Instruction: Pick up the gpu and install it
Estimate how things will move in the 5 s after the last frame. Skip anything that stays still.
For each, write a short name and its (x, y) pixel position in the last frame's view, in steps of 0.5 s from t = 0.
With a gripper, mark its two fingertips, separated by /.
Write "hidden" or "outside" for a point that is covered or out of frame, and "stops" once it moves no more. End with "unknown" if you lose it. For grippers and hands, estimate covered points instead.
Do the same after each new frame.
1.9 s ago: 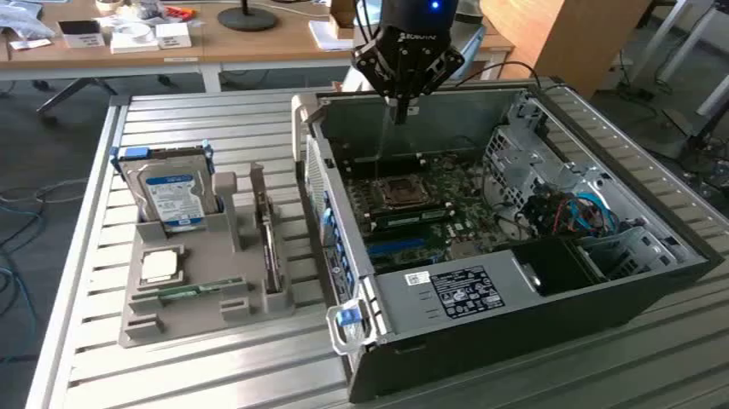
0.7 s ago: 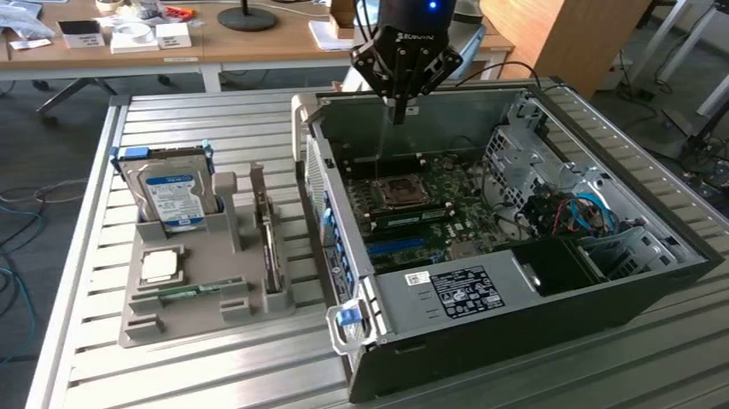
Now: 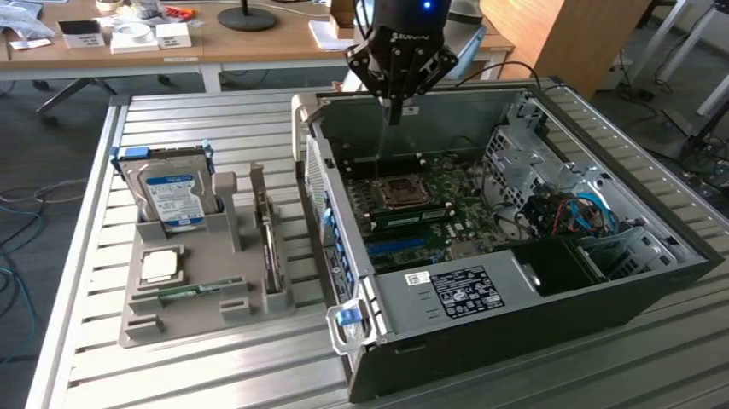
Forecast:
gripper: (390, 121)/(390, 121) (388, 121)/(387, 121) (385, 121)/(385, 121) (383, 122)/(382, 122) (378, 122)/(378, 122) (374, 122)/(373, 122) (369, 123)/(368, 123) (363, 123)/(363, 123) (359, 124)/(359, 124) stops

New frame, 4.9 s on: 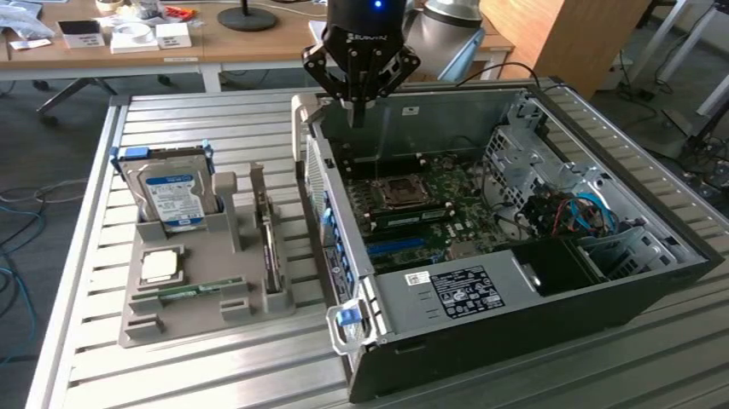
gripper: (355, 124)/(354, 124) (354, 124)/(353, 124) (352, 124)/(352, 124) (351, 125)/(351, 125) (349, 125)/(348, 125) (345, 125)/(344, 125) (341, 126)/(340, 126) (339, 126)/(338, 126) stops

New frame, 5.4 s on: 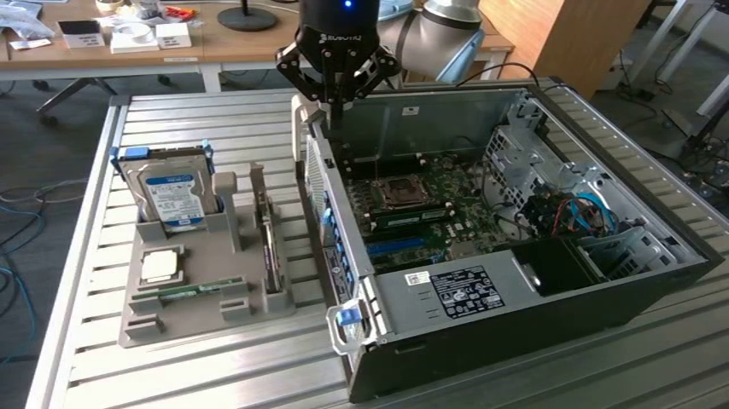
gripper: (334, 126)/(333, 126) (333, 126)/(333, 126) (332, 126)/(332, 126) (330, 127)/(329, 127) (327, 127)/(326, 127) (323, 127)/(322, 127) (319, 128)/(319, 128) (316, 128)/(315, 128) (312, 128)/(311, 128) (308, 129)/(307, 129) (304, 129)/(304, 129)

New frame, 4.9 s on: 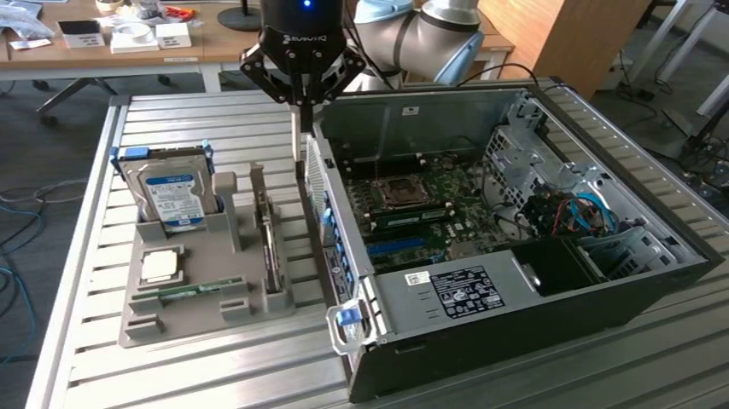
gripper: (305, 129)/(305, 129) (302, 129)/(301, 129) (298, 130)/(297, 130) (295, 130)/(295, 130) (295, 130)/(295, 130) (295, 130)/(294, 130) (292, 130)/(292, 130) (287, 131)/(286, 131) (278, 132)/(277, 132) (268, 133)/(267, 133) (266, 133)/(265, 133)

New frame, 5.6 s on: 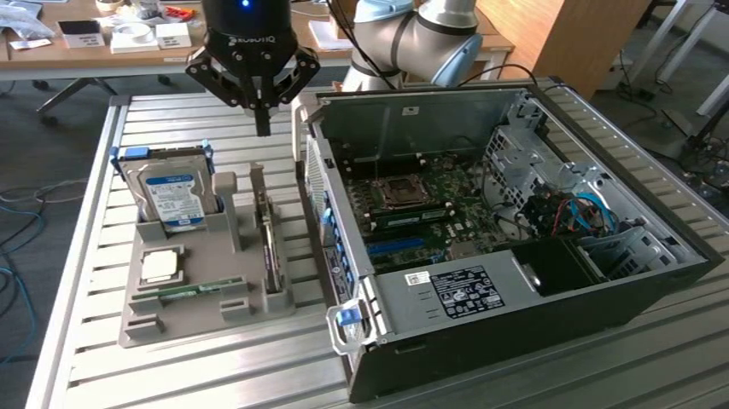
gripper: (264, 133)/(263, 133) (263, 133)/(263, 133) (262, 134)/(262, 134) (261, 134)/(260, 134) (260, 137)/(259, 137) (258, 139)/(258, 139) (258, 141)/(257, 141) (257, 143)/(256, 143) (254, 145)/(254, 145) (253, 150)/(253, 150) (254, 156)/(253, 156)

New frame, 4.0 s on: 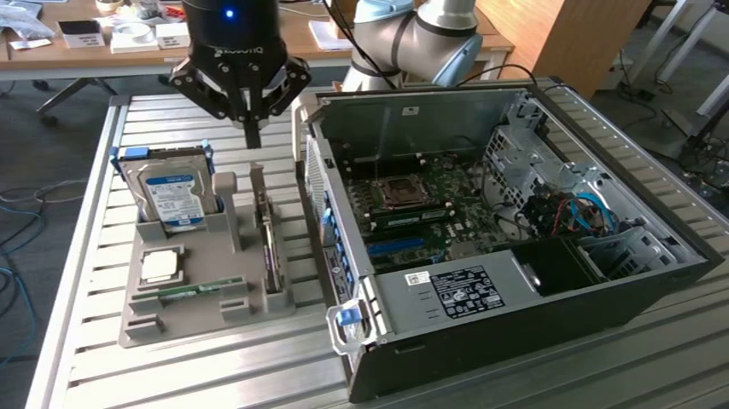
gripper: (254, 145)/(254, 145) (253, 150)/(253, 150) (254, 156)/(253, 156) (254, 164)/(254, 164) (255, 170)/(255, 170) (256, 171)/(255, 171) (256, 172)/(255, 172) (256, 172)/(255, 172) (256, 172)/(255, 172) (262, 171)/(249, 172) (268, 170)/(242, 173)

